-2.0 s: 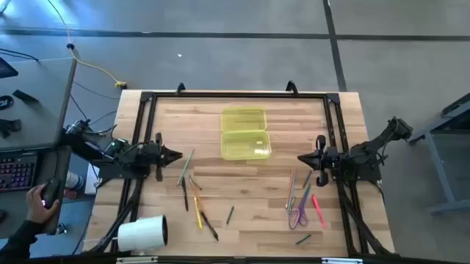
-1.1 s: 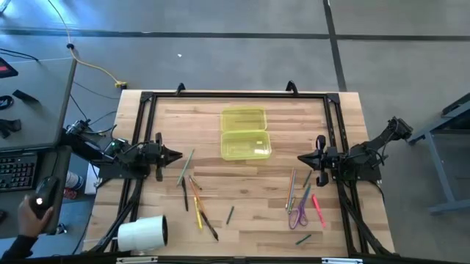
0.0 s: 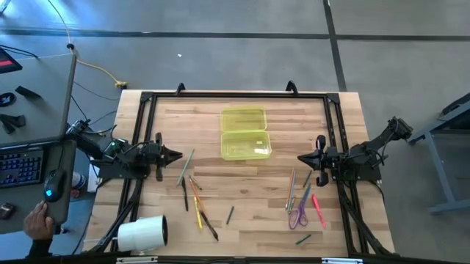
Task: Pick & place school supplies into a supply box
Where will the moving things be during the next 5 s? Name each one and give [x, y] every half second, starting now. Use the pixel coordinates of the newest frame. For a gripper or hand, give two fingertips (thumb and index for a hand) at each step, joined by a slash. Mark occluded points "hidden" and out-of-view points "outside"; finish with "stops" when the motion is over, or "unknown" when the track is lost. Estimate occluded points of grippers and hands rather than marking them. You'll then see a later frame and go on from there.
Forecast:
human hand: [50, 219]/[44, 202] [57, 225]/[48, 210] outside outside outside outside outside outside outside outside outside
robot's left gripper: [182, 154]/[182, 157] [182, 154]/[182, 157] [182, 154]/[182, 157] [182, 154]/[182, 157] [182, 153]/[182, 156] [179, 141]/[180, 144] [170, 125]/[172, 128] stops
robot's right gripper: [298, 158]/[298, 158] [298, 158]/[298, 158] [298, 158]/[298, 158] [298, 158]/[298, 158] [298, 158]/[298, 158] [298, 158]/[298, 158] [307, 149]/[307, 149] [316, 140]/[316, 136] [283, 184]/[284, 180] [294, 226]/[299, 224] [306, 221]/[312, 219]

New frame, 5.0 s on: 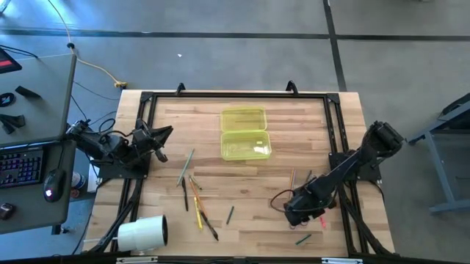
purple scissors: [300, 211] [300, 211] [299, 210] [298, 205] hidden hidden [252, 141] [252, 140] [252, 140] [250, 140] [247, 141]
orange pencil: [289, 188] [289, 188] [289, 188] [289, 187] [281, 185] stops
grey-blue pen: [292, 191] [292, 191] [292, 191] [292, 190] [283, 187] stops
dark grey crayon: [307, 179] [307, 179] [307, 179] [307, 179] hidden hidden [295, 157] stops
robot's right gripper: [306, 221]/[312, 219] [303, 219]/[308, 217] [304, 218]/[308, 216] [302, 216]/[302, 216] [282, 191]/[282, 191] [251, 142]/[251, 142] [252, 138]/[252, 138] [257, 137]/[257, 137] [260, 145]/[260, 145] [254, 144]/[252, 140] [245, 144]/[243, 139]

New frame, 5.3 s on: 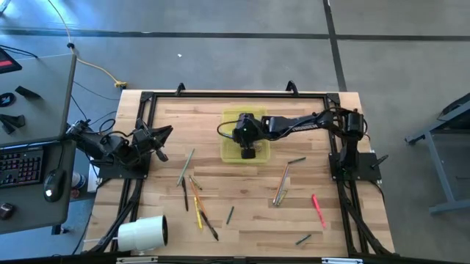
purple scissors: [245, 141] [248, 142] [254, 144] [257, 146] stops
pink marker: [318, 210] [318, 210] [318, 210] [318, 210] [318, 210] [318, 210] [318, 210] [318, 210] [318, 210] [319, 210] [289, 191]
robot's right gripper: [236, 142]/[235, 137] [238, 147]/[238, 142] [243, 143]/[243, 141] [255, 148]/[255, 147] [247, 147]/[247, 141] [250, 157]/[250, 150] [283, 186]/[284, 179] [314, 207]/[317, 201] [314, 204]/[319, 199] [309, 204]/[313, 200] [283, 187]/[284, 186]

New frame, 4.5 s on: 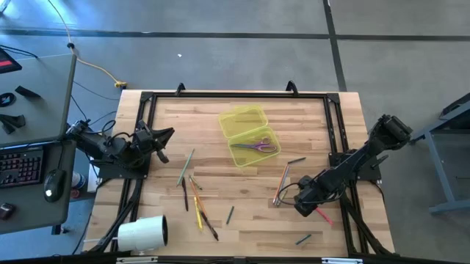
pink marker: [319, 210] [289, 191] hidden [259, 142] hidden hidden hidden [258, 158] [260, 164] hidden hidden
robot's left gripper: [173, 128]/[174, 130] [173, 128]/[174, 130] [172, 127]/[174, 130] [172, 127]/[174, 130] [172, 127]/[174, 130] [174, 129]/[175, 132] [174, 130]/[175, 132] [174, 130]/[176, 133] [174, 130]/[176, 133] [174, 133]/[175, 136] [184, 137]/[185, 140]
robot's right gripper: [309, 204]/[313, 200] [283, 187]/[284, 186] [249, 142]/[249, 141] [254, 142]/[254, 140] [252, 146]/[252, 140] [250, 148]/[250, 142] [251, 155]/[251, 149] [251, 158]/[251, 153] [253, 170]/[253, 164] [248, 158]/[250, 152] [236, 154]/[238, 148]

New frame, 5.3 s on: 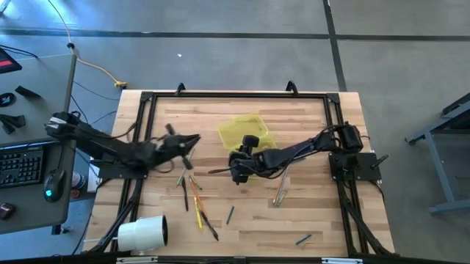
purple scissors: hidden hidden hidden hidden [257, 156] [258, 155] [260, 152] [261, 149] [261, 147] [261, 147] hidden
pink marker: hidden hidden hidden hidden [241, 171] [242, 169] [247, 163] [252, 158] [254, 155] hidden hidden
robot's left gripper: [201, 135]/[203, 138] [236, 151]/[236, 154] [239, 158]/[240, 160] [238, 155]/[238, 158] [234, 151]/[235, 153] [237, 145]/[237, 148] [234, 146]/[235, 149] [197, 137]/[198, 140] [157, 141]/[159, 144] [156, 145]/[158, 147] [177, 155]/[178, 157]
robot's right gripper: [234, 156]/[236, 150] [245, 156]/[247, 150] [242, 157]/[245, 151] [240, 160]/[242, 154] [238, 166]/[240, 160] [238, 181]/[239, 176] [251, 168]/[252, 166] [248, 149]/[249, 147] [249, 147]/[251, 144] [243, 139]/[245, 135] [242, 137]/[244, 133]

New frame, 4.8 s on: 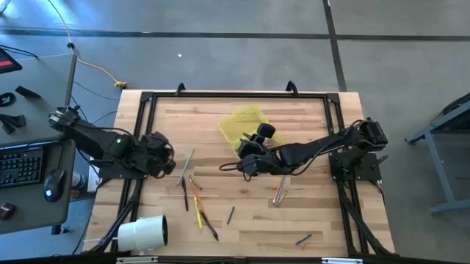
light green pen: [186, 167] [186, 167] [186, 167] [186, 167] [186, 167] hidden hidden hidden hidden [255, 147] [256, 147]
robot's left gripper: [173, 150]/[175, 152] [179, 154]/[184, 160] [186, 153]/[193, 159] [188, 151]/[195, 155] [191, 152]/[192, 152] [195, 153]/[196, 153] [218, 145]/[218, 146] [258, 139]/[259, 141] [274, 136]/[275, 139] [270, 138]/[272, 141] [267, 124]/[270, 132]
robot's right gripper: [242, 138]/[244, 134] [240, 133]/[242, 129] [236, 136]/[238, 132] [235, 139]/[236, 135] [236, 137]/[238, 132] [238, 139]/[240, 135] [257, 154]/[259, 150] [276, 163]/[279, 159] [279, 178]/[282, 174] [273, 182]/[276, 178] [273, 182]/[276, 178]

